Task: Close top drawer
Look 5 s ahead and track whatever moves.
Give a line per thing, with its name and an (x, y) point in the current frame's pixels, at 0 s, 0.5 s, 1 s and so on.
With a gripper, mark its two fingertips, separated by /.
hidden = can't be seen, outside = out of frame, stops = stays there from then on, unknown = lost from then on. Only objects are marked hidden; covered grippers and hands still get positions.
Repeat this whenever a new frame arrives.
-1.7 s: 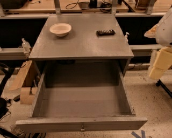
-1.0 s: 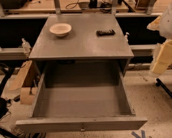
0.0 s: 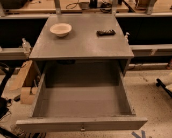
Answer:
white gripper with yellow fingers: (166, 87)/(171, 104) (165, 89)/(171, 100) (167, 92)/(171, 99) (170, 96)/(171, 101) outside outside outside (153, 133)/(154, 136) (147, 135)/(148, 137) (141, 130)/(142, 134) (134, 126)/(136, 130)

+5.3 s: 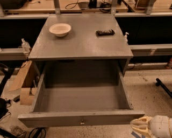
grey wooden drawer: (82, 93) (82, 91) (82, 87) (83, 82) (82, 81) (82, 78) (82, 77) (82, 76) (82, 74) (82, 73) (82, 72)
white gripper with yellow fingers: (130, 123)/(132, 127) (129, 121)/(131, 125) (125, 115)/(126, 119) (119, 105)/(119, 108) (115, 101)/(115, 103) (115, 97)/(115, 100) (114, 94)/(114, 96) (112, 89)/(112, 91) (111, 87)/(112, 89) (110, 83)/(111, 85) (109, 81)/(110, 83)

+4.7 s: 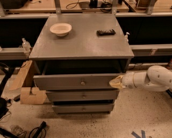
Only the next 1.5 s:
white gripper with yellow fingers: (109, 82)/(110, 84) (108, 80)/(109, 82) (107, 78)/(108, 80) (107, 77)/(108, 79)

